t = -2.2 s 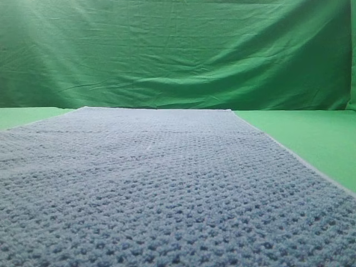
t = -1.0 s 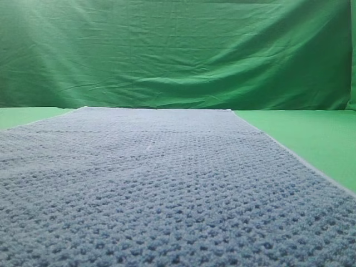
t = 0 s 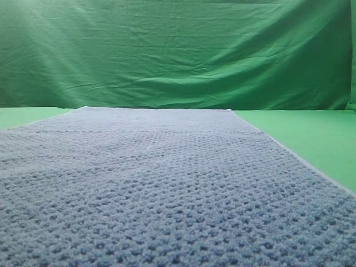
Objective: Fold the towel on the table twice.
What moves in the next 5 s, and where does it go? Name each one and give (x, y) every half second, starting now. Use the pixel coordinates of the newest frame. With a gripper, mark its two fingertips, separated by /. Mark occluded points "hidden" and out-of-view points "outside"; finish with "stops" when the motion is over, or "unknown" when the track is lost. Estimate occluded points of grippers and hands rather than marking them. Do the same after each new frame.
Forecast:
blue knitted towel: (165, 190) (165, 190) (165, 190) (165, 190) (165, 190) (165, 190) (165, 190) (165, 190) (165, 189) (162, 169) (154, 90)
left gripper: outside outside outside outside outside (0, 97)/(9, 96) (0, 121)/(35, 120) (0, 135)/(36, 134) (5, 127)/(31, 127) (22, 95)/(31, 97) (54, 25)/(60, 26)
right gripper: outside outside outside outside (276, 58)/(290, 62) (230, 111)/(266, 112) (216, 125)/(274, 127) (219, 132)/(270, 133) (231, 126)/(261, 126) (243, 95)/(251, 94) (241, 17)/(248, 17)

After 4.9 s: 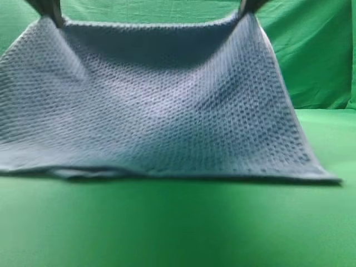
blue knitted towel: (153, 103) (157, 58) (157, 50) (159, 51) (158, 53) (162, 55) (170, 59) (172, 64) (170, 70) (170, 78) (170, 90)
left gripper: (54, 25)/(60, 26) outside outside outside outside outside outside outside outside outside (27, 32)/(34, 30)
right gripper: (241, 17)/(248, 17) outside outside outside outside outside outside outside outside outside (300, 22)/(307, 24)

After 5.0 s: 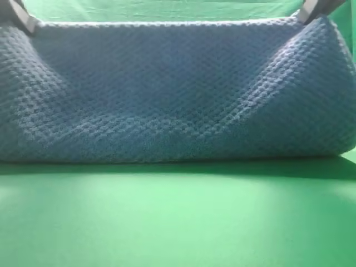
blue knitted towel: (170, 91) (167, 113) (160, 122) (161, 133) stops
left gripper: (27, 32)/(34, 30) (55, 67)/(62, 66) (52, 87)/(65, 86) (43, 78)/(73, 77) (41, 33)/(72, 28) outside outside outside outside outside outside
right gripper: (300, 22)/(307, 24) (269, 60)/(275, 61) (261, 85)/(276, 86) (251, 73)/(289, 74) (263, 30)/(288, 32) outside outside outside outside outside outside

